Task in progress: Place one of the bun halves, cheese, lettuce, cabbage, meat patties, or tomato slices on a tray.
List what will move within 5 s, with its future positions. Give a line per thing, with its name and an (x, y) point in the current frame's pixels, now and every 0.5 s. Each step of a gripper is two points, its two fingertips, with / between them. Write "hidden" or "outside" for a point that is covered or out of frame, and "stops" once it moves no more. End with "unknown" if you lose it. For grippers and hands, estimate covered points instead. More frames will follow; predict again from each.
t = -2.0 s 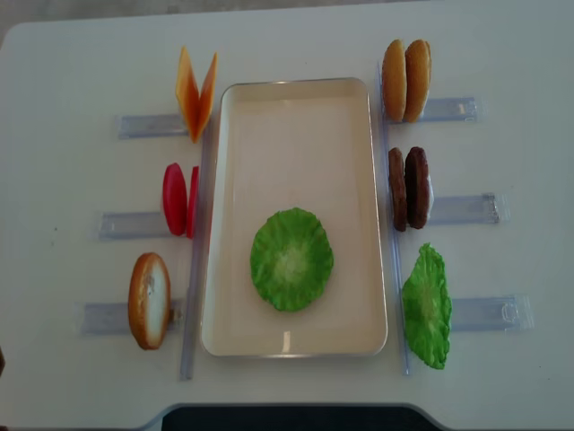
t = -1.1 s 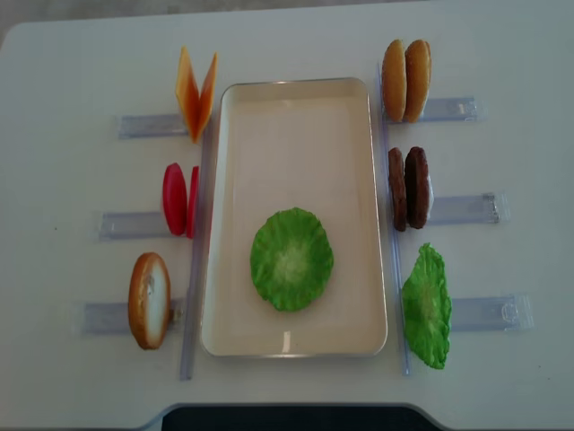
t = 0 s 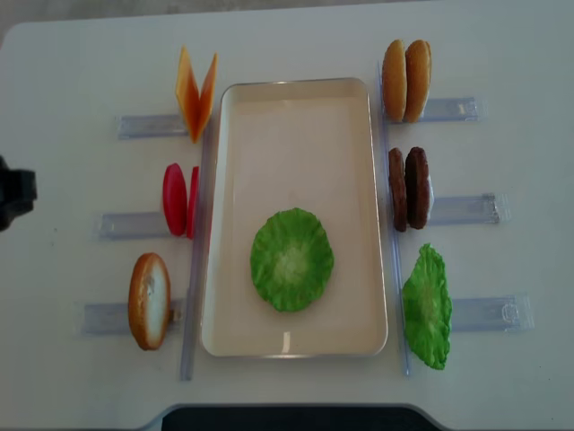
red tomato slice: (193, 202) (193, 202) (193, 202) (193, 202) (193, 202) (193, 202) (193, 202) (192, 202) (187, 195) (179, 183) (175, 179)
black robot gripper: (31, 208)/(4, 228) (69, 170)/(43, 184) (107, 131)/(81, 140) (176, 147)/(151, 151) (213, 173)/(188, 176) (205, 183)/(180, 184) (204, 200)/(182, 200) (200, 206)/(186, 205) (192, 200)/(181, 199) (181, 187)/(172, 186) (175, 182)/(166, 181)

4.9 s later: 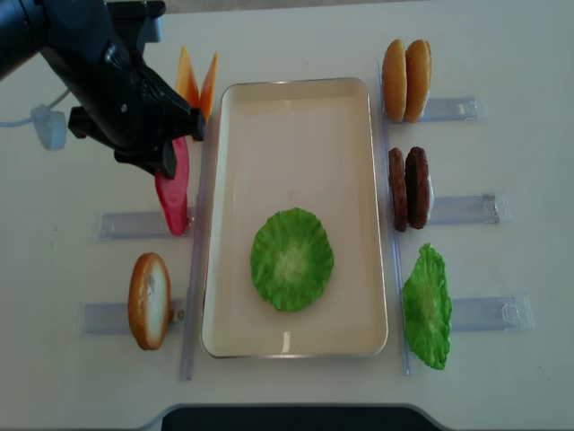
red tomato slice: (173, 174) (181, 193) (201, 201) (241, 191) (264, 189) (280, 213) (282, 241) (286, 246) (292, 246) (297, 248) (300, 249)
black robot gripper: (173, 177)/(164, 176) (182, 199)/(174, 197) (202, 207)/(195, 205) (240, 193)/(233, 194) (259, 190)/(253, 194) (274, 212)/(268, 216) (276, 239)/(270, 241) (281, 244)/(275, 246) (287, 245)/(281, 247) (293, 247)/(287, 250) (296, 248)/(290, 251)

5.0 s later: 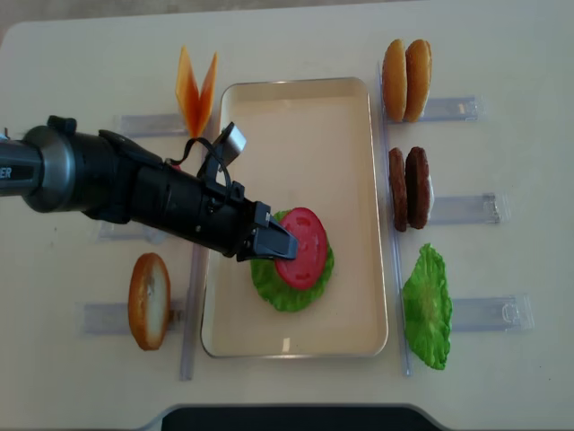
red tomato slice: (300, 249) (299, 247) (296, 253) (291, 259) (286, 263) stops
black robot gripper: (296, 248)/(290, 251) (295, 247)/(288, 251) (293, 252)/(285, 256) (293, 260)/(280, 263) (279, 266)/(257, 271) (253, 240)/(225, 245) (195, 206)/(161, 206) (104, 195)/(64, 198) (66, 195)/(22, 201) (30, 254)/(3, 269) (28, 310)/(13, 357)

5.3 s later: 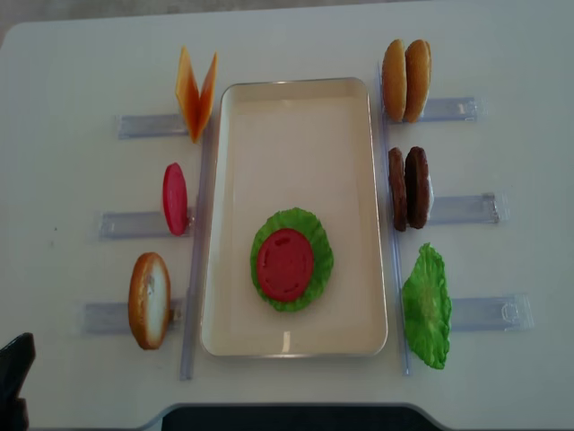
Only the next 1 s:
black robot gripper: (31, 338)/(22, 406) (18, 345)/(1, 418) (17, 346)/(0, 418)

